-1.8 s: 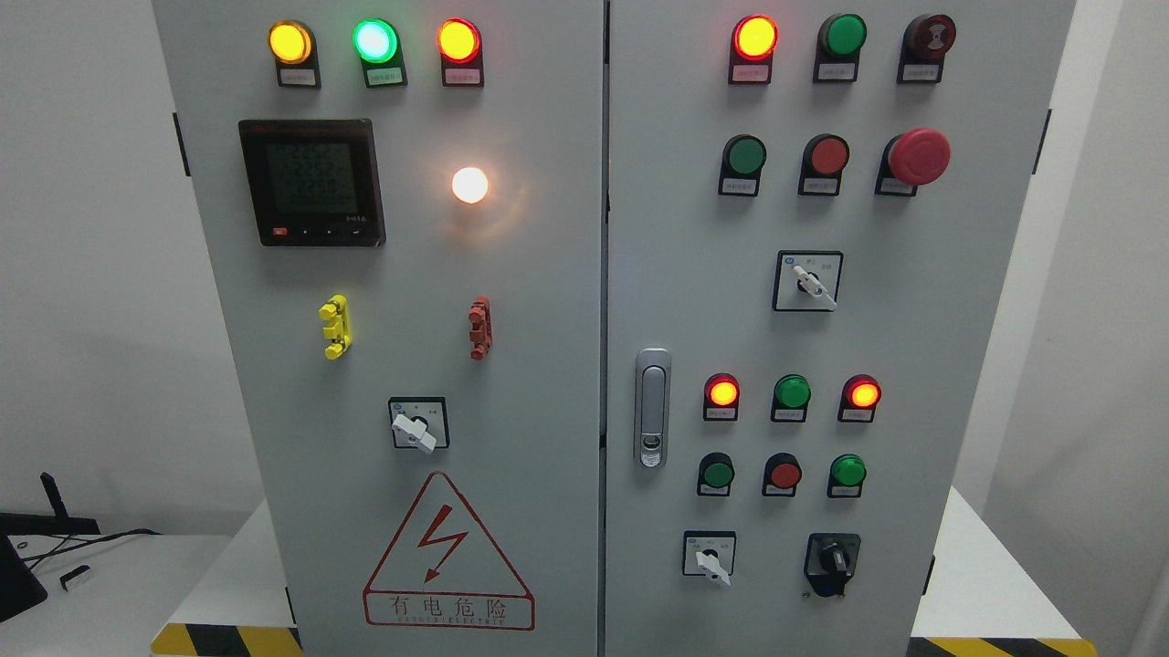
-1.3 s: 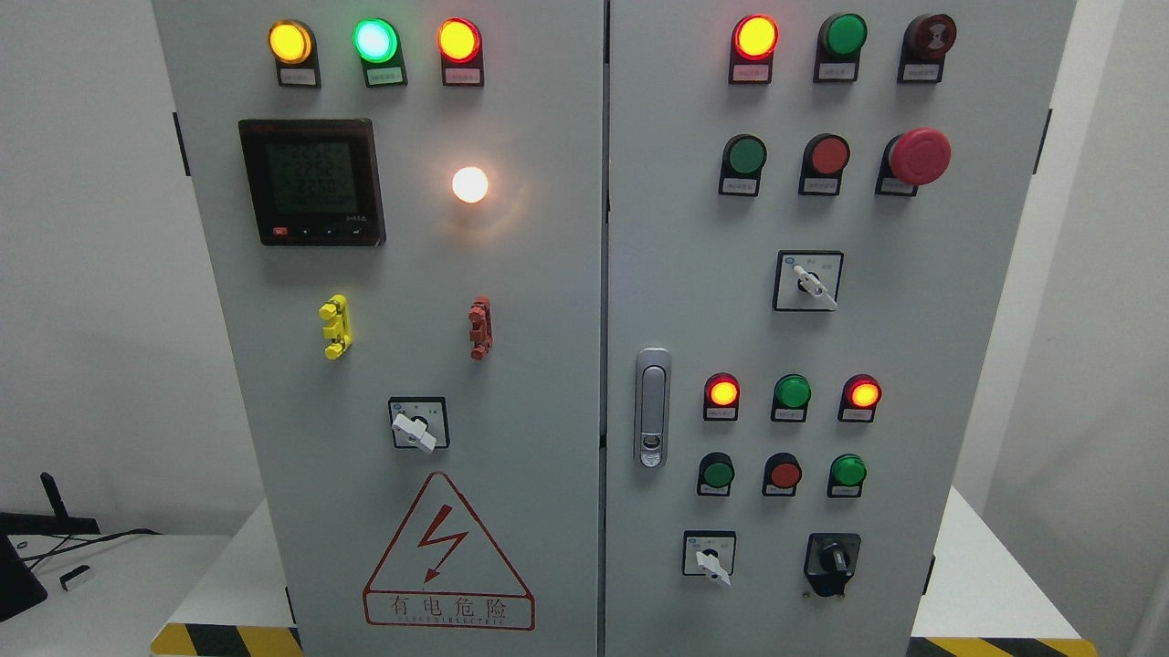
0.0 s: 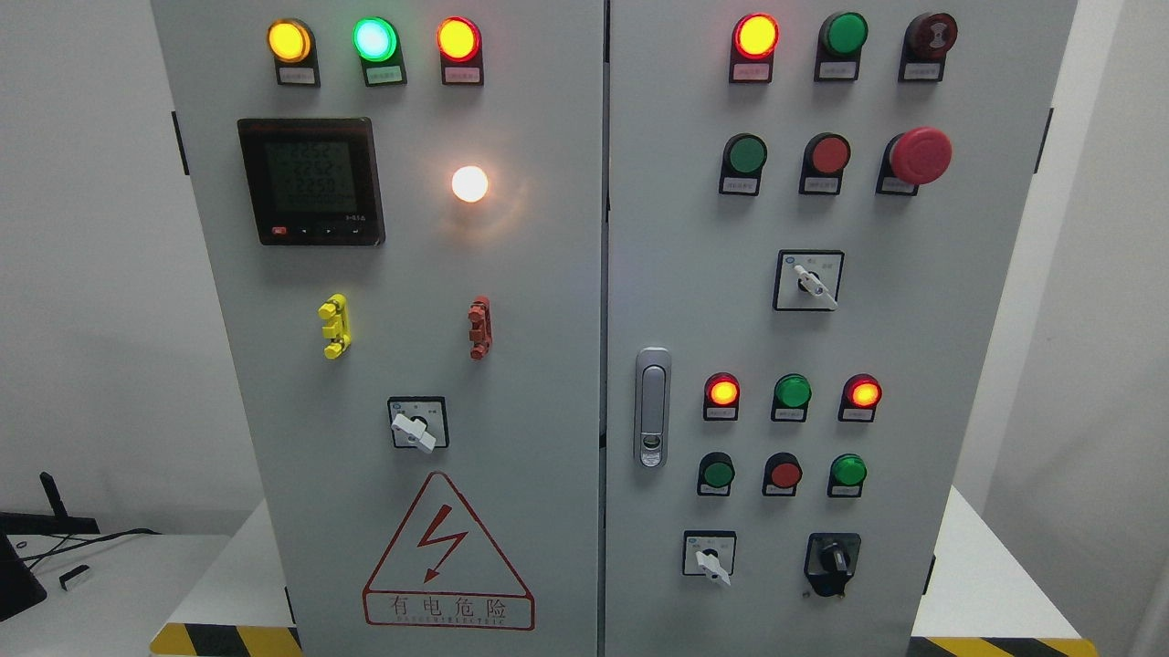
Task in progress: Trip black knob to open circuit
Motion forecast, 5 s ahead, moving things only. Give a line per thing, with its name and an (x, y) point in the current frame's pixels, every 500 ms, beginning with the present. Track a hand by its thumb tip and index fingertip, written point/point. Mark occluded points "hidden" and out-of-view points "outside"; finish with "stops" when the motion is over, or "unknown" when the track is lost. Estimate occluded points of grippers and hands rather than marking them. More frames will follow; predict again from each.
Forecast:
right robot hand: outside (906, 639)/(915, 613) (888, 637)/(900, 612) (870, 640)/(885, 615) (863, 622)/(878, 598) (861, 611)/(875, 590) (850, 604)/(865, 585) (840, 601)/(854, 583) (832, 600)/(845, 582) (824, 599)/(841, 580) (813, 601)/(832, 581)

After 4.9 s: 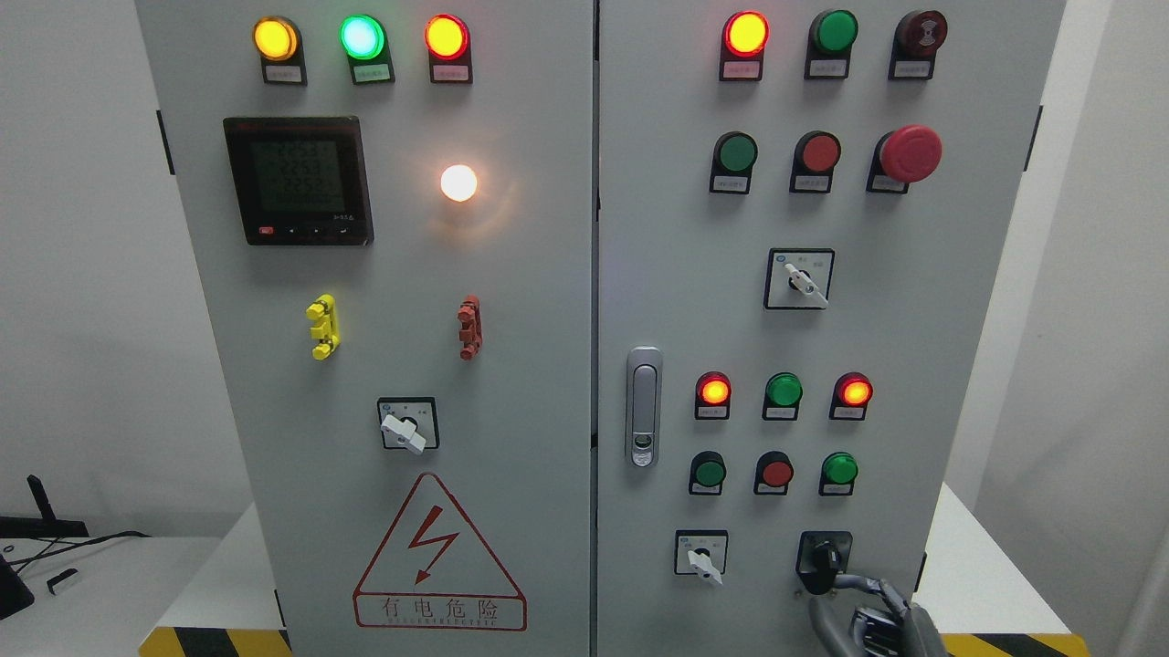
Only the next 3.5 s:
right robot hand: (815, 600)/(835, 580) (802, 602)/(820, 583) (789, 603)/(806, 586) (785, 604)/(801, 588) (795, 608)/(812, 591) (809, 616)/(823, 601) (829, 633)/(836, 621) outside

